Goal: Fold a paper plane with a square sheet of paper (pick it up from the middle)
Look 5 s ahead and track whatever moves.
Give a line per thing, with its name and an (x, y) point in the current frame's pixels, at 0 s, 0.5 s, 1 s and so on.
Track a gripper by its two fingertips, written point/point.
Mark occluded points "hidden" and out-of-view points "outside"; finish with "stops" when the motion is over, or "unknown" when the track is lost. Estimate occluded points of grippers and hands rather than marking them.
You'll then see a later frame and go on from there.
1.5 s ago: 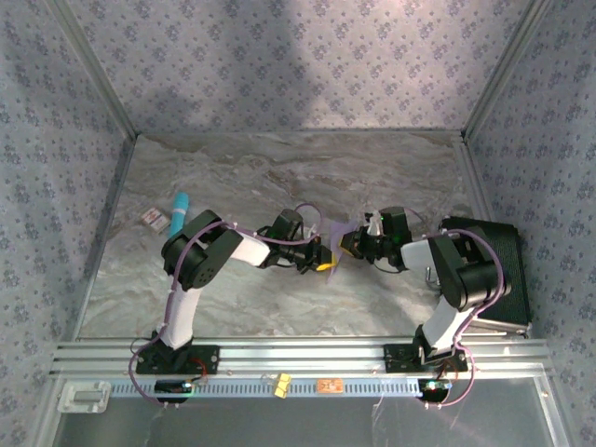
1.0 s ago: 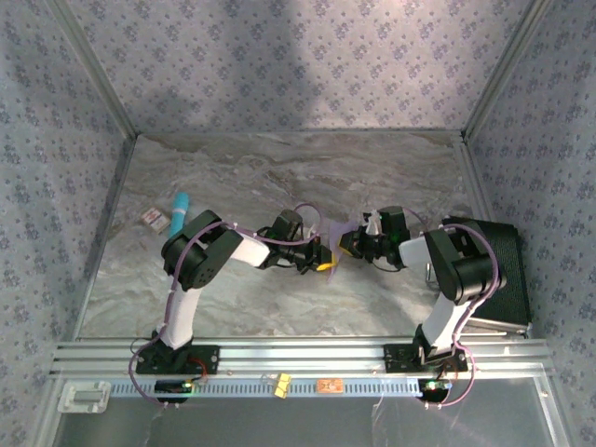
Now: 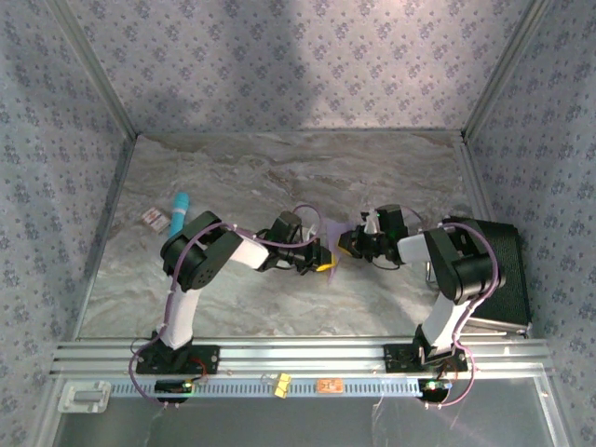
robot's left gripper: (334, 264)/(334, 264) (333, 264)/(333, 264) (332, 265)/(332, 264) (332, 264)/(332, 264) (332, 268)/(333, 267) (331, 271)/(331, 271) (329, 276)/(329, 276) (327, 277)/(328, 277) (327, 280)/(327, 280) (324, 283)/(325, 283) (318, 291)/(318, 291)

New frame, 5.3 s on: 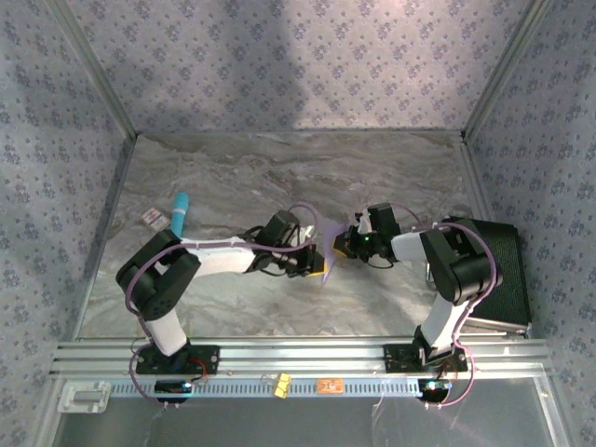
purple paper plane: (332, 243) (332, 243) (332, 243) (332, 243) (332, 244) (332, 244) (332, 246) (331, 254) stops
robot's left gripper: (326, 271)/(326, 271) (338, 264)/(338, 263) (334, 268)/(335, 268) (329, 275)/(330, 274) (317, 287)/(318, 287) (323, 265)/(323, 265) (330, 261)/(330, 261) (324, 272)/(325, 272) stops
robot's right gripper: (332, 247)/(332, 247) (333, 247)/(333, 247) (333, 247)/(333, 247) (333, 248)/(333, 248) (333, 249)/(333, 249) (333, 249)/(333, 249) (334, 249)/(334, 249) (345, 241)/(346, 242) (333, 258)/(333, 258) (345, 250)/(346, 250) (357, 241)/(358, 242)

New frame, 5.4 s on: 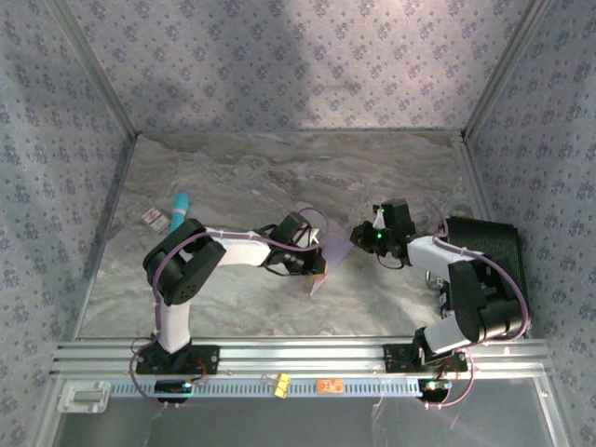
robot's right gripper: (351, 237)/(353, 238) (337, 250)/(339, 251) (343, 246)/(344, 247) (330, 269)/(330, 269) (328, 269)/(328, 269) (332, 267)/(333, 267) (338, 251)/(339, 251) (353, 243)/(353, 243) (339, 245)/(340, 245) (338, 255)/(338, 255) (338, 255)/(338, 255)

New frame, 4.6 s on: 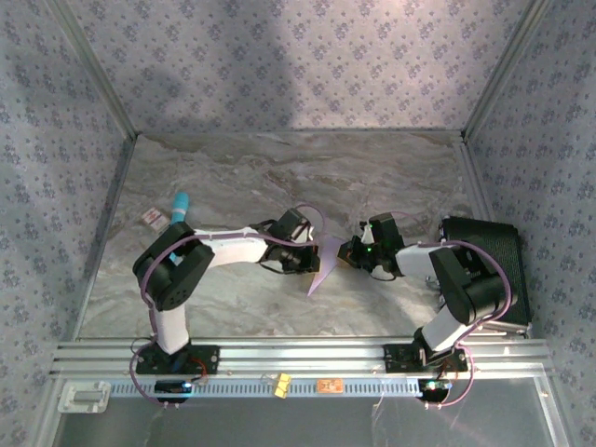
robot's left gripper: (318, 271)/(318, 270) (330, 272)/(330, 272) (327, 278)/(327, 278) (324, 279)/(325, 279) (322, 282)/(322, 282) (318, 283)/(318, 283) (308, 271)/(308, 271) (305, 268)/(306, 267) (308, 268)/(312, 267) (311, 269)/(315, 268) (313, 271)/(318, 269)
robot's right gripper: (338, 255)/(338, 255) (338, 255)/(338, 255) (338, 255)/(338, 255) (338, 255)/(338, 255) (338, 255)/(338, 255) (338, 255)/(338, 255) (337, 253)/(338, 253) (342, 253)/(344, 254) (345, 257)/(348, 258) (342, 260)/(345, 262) (339, 267)/(342, 269)

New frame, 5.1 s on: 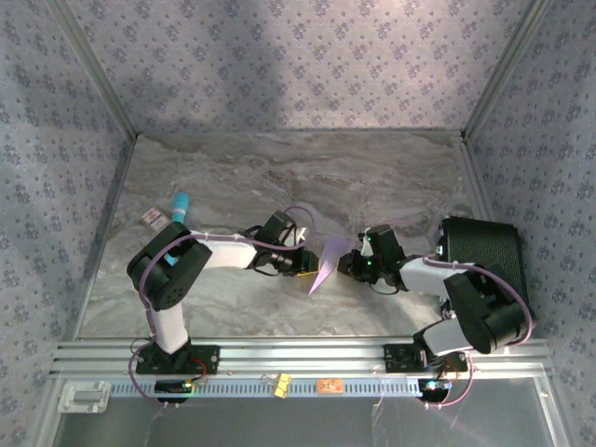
purple paper plane: (332, 256) (332, 256) (332, 258) (318, 250) (284, 239) (278, 240) (280, 243) (282, 244) (284, 243) (290, 241) (295, 240)
robot's left gripper: (313, 271)/(319, 270) (315, 274)/(322, 273) (319, 277)/(323, 276) (316, 273)/(316, 273) (278, 257)/(278, 256) (276, 263)/(277, 262) (277, 266)/(279, 266) (279, 268)/(282, 267) (280, 267)/(284, 267) (285, 266)/(289, 266) (291, 262)/(299, 262)
robot's right gripper: (338, 267)/(341, 269) (336, 268)/(339, 270) (335, 267)/(337, 269) (336, 267)/(339, 268) (333, 256)/(336, 257) (328, 256)/(331, 258) (328, 256)/(331, 257) (328, 257)/(331, 258) (328, 257)/(331, 259) (330, 255)/(334, 256) (338, 252)/(342, 253)

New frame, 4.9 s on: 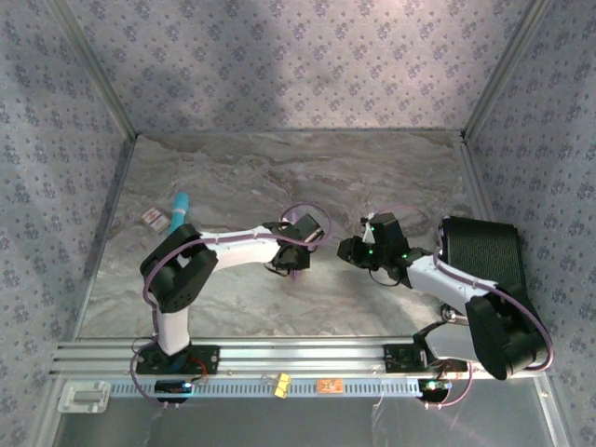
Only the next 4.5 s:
robot's left gripper: (291, 262)/(298, 262) (291, 262)/(300, 262) (292, 263)/(301, 262) (290, 257)/(301, 256) (252, 236)/(275, 232) (157, 229)/(191, 216) (156, 229)/(190, 222) (160, 224)/(192, 217) stops
robot's right gripper: (338, 251)/(341, 252) (340, 252)/(344, 254) (340, 252)/(345, 255) (346, 249)/(352, 252) (354, 221)/(381, 226) (395, 207)/(429, 210) (394, 225)/(425, 225) (401, 214)/(433, 217) stops

